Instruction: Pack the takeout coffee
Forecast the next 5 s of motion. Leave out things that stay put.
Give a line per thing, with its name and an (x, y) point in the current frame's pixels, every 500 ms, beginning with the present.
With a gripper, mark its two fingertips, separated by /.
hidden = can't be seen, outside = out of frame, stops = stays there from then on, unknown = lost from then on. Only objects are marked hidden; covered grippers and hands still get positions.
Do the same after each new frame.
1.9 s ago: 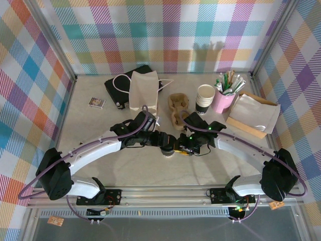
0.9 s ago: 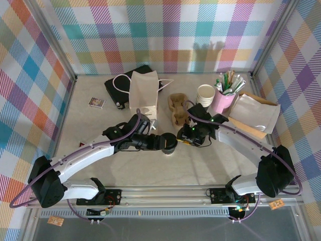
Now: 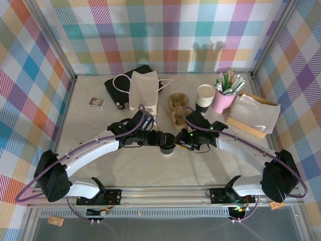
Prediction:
robot's right gripper: (176, 144)/(181, 146) (174, 143)/(179, 145) (173, 143)/(178, 145) (173, 142)/(177, 145) (171, 143)/(176, 146) (172, 144)/(176, 147) (172, 143)/(178, 146) (171, 144)/(177, 147) (168, 150)/(174, 152) (170, 148)/(176, 150) (170, 146)/(176, 148)

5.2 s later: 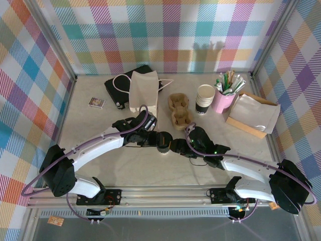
robot's left gripper: (153, 143)/(161, 143) (153, 142)/(161, 142) (154, 134)/(163, 134) (127, 126)/(138, 125) (112, 127)/(124, 126) stops
robot's right gripper: (170, 146)/(176, 148) (172, 146)/(179, 149) (173, 142)/(182, 142) (159, 133)/(171, 126) (155, 143)/(169, 131) (156, 144)/(170, 133) (157, 145)/(171, 134) stops

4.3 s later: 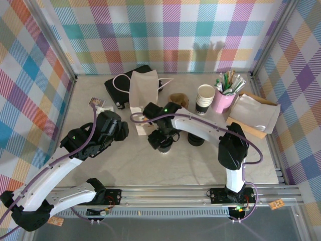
black lidded coffee cup: (164, 143) (165, 144) (167, 145) (169, 146) (189, 147) (204, 146) (214, 142) (225, 137) (227, 137) (227, 137) hidden
robot's left gripper: (111, 127)/(123, 126) (111, 127)/(123, 126) (110, 128)/(122, 126) (109, 129)/(121, 127) (108, 126)/(120, 125) (113, 120)/(125, 119) (121, 117)/(133, 117) (122, 117)/(134, 118) (120, 106)/(133, 107) (116, 85)/(129, 85) (115, 88)/(126, 85)
robot's right gripper: (157, 145)/(172, 134) (157, 146)/(172, 135) (158, 146)/(171, 137) (163, 148)/(176, 139) (181, 149)/(197, 143) (211, 137)/(228, 140) (221, 134)/(237, 139) (220, 132)/(238, 138) (226, 122)/(245, 128) (195, 107)/(205, 107) (179, 107)/(186, 106)

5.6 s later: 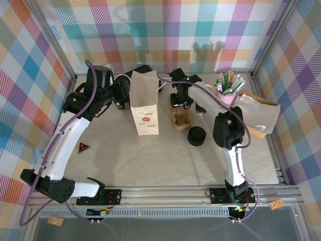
robot's left gripper: (113, 88)/(124, 86) (116, 87)/(127, 84) (117, 85)/(128, 84) (118, 85)/(129, 84) (118, 85)/(129, 84) (118, 85)/(130, 83) (118, 85)/(130, 83) (118, 85)/(129, 83) (117, 83)/(128, 81) (121, 83)/(130, 81) (125, 87)/(131, 86)
robot's right gripper: (175, 106)/(183, 104) (176, 108)/(184, 107) (177, 110)/(184, 108) (177, 110)/(183, 109) (178, 110)/(183, 109) (178, 109)/(183, 109) (179, 108)/(183, 107) (180, 107)/(183, 106) (180, 106)/(184, 105) stops

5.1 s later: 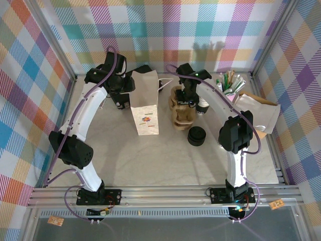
white paper bag: (144, 103) (144, 103) (141, 110) (143, 115) (147, 119) (151, 123) (154, 122) (155, 120) (156, 120) (156, 123) (157, 124)
brown pulp cup carrier: (183, 105) (185, 103) (187, 100) (189, 97) (190, 94) (192, 91) (188, 90) (182, 90) (168, 93) (159, 97) (158, 101)
robot's left gripper: (125, 87)/(131, 86) (128, 90)/(130, 90) (126, 96)/(127, 96) (124, 110)/(124, 110) (130, 114)/(130, 114) (136, 112)/(136, 112) (141, 111)/(141, 111) (139, 111)/(139, 111) (140, 111)/(140, 111) (139, 112)/(142, 111) (137, 113)/(140, 112)
robot's right gripper: (181, 104)/(186, 104) (183, 102)/(187, 102) (185, 99)/(190, 99) (192, 97)/(197, 97) (194, 94)/(199, 95) (191, 90)/(195, 90) (184, 90)/(189, 91) (188, 85)/(192, 86) (171, 85)/(176, 87) (158, 97)/(162, 98) (157, 99)/(161, 100)

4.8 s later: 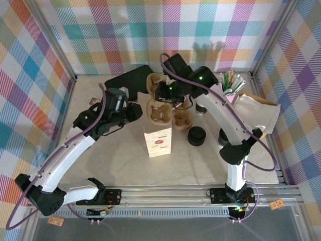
brown pulp cup carrier: (160, 99) (154, 103) (155, 106) (155, 109) (155, 111) (155, 113) (156, 113) (158, 107) (160, 106) (160, 109) (159, 109)
robot's left gripper: (136, 112)/(140, 110) (137, 113)/(140, 112) (139, 114)/(141, 114) (140, 114)/(141, 114) (140, 114)/(140, 114) (140, 115)/(140, 115) (139, 115)/(139, 115) (139, 114)/(140, 114) (141, 114)/(141, 114) stops
robot's right gripper: (158, 98)/(162, 99) (153, 102)/(157, 102) (153, 102)/(157, 102) (154, 108)/(159, 107) (154, 111)/(159, 110) (153, 113)/(158, 112) (155, 113)/(159, 112) (158, 105)/(162, 105) (157, 105)/(161, 106) (159, 108)/(163, 109) (157, 108)/(161, 109)

